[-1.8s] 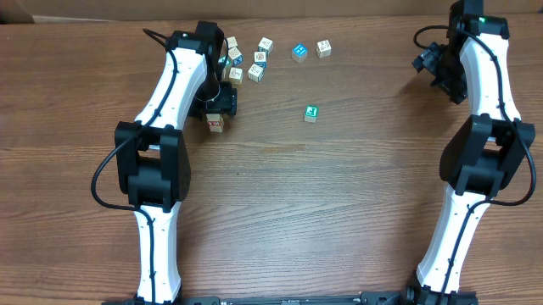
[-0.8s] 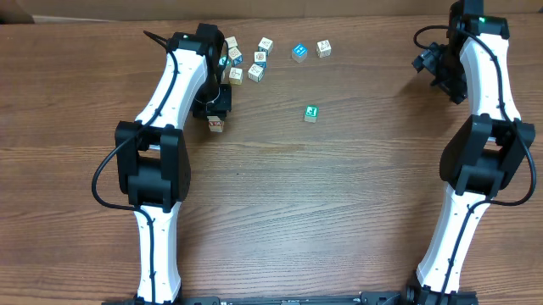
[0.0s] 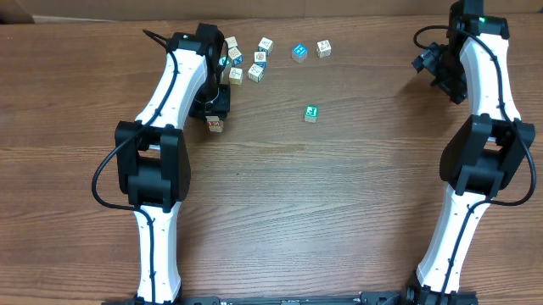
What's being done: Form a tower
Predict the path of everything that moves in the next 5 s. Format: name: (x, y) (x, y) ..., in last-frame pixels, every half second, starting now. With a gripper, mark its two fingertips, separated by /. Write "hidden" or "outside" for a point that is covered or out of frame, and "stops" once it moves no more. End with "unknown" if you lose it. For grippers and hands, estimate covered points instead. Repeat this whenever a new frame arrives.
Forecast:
robot's left gripper: (206, 119)/(220, 118) (207, 118)/(219, 119) (203, 118)/(223, 119) (200, 123)/(226, 124) (209, 123)/(219, 124) (199, 123)/(228, 124) (188, 58)/(225, 57) (151, 44)/(188, 37) (149, 96)/(177, 86) (159, 115)/(180, 105) (158, 114)/(175, 106)

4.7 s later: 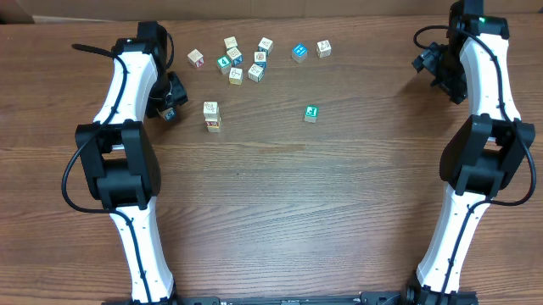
wooden block with blue side: (166, 111) (166, 111) (167, 111) (166, 111) (165, 112) (172, 103) (178, 95) (184, 86) (195, 93) (202, 97) (203, 97)
robot's left gripper: (160, 114)/(177, 106) (158, 113)/(174, 106) (158, 114)/(172, 107) (158, 115)/(170, 108) (158, 117)/(170, 111) (158, 117)/(167, 113) (150, 83)/(159, 79) (180, 88)/(190, 87) (194, 97)/(202, 96) (202, 98)/(210, 98) (202, 99)/(211, 99)

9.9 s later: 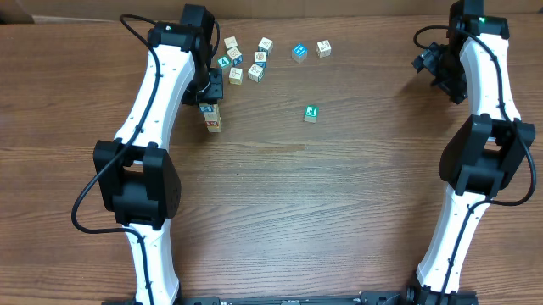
robot's left gripper: (200, 102)/(211, 102) (202, 99)/(213, 98) (202, 100)/(213, 99) (193, 100)/(224, 99) (199, 108)/(225, 107) (201, 108)/(224, 107) (202, 111)/(223, 110) (206, 113)/(220, 113) (206, 115)/(217, 114) stops

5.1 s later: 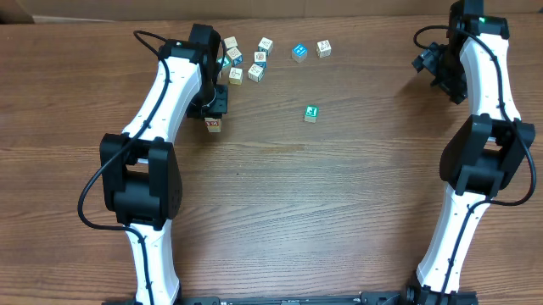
robot's left gripper: (205, 116)/(216, 116) (201, 117)/(219, 117) (190, 102)/(229, 102) (144, 76)/(184, 65) (121, 82)/(161, 67) stops

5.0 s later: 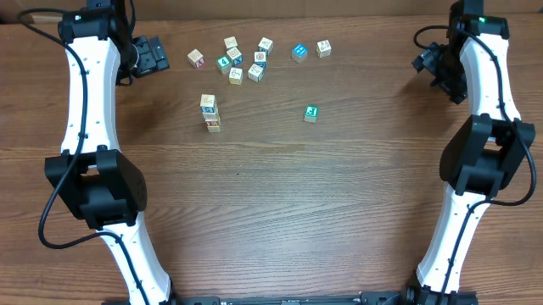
robot's left gripper: (121, 82)/(161, 67) (123, 82)/(162, 67) (114, 74)/(156, 57) (111, 103)/(156, 86) (151, 116)/(199, 107) (151, 171)/(199, 165) (155, 172)/(202, 165) (156, 174)/(203, 167) (168, 156)/(211, 149) (169, 162)/(211, 156) (166, 168)/(208, 163)

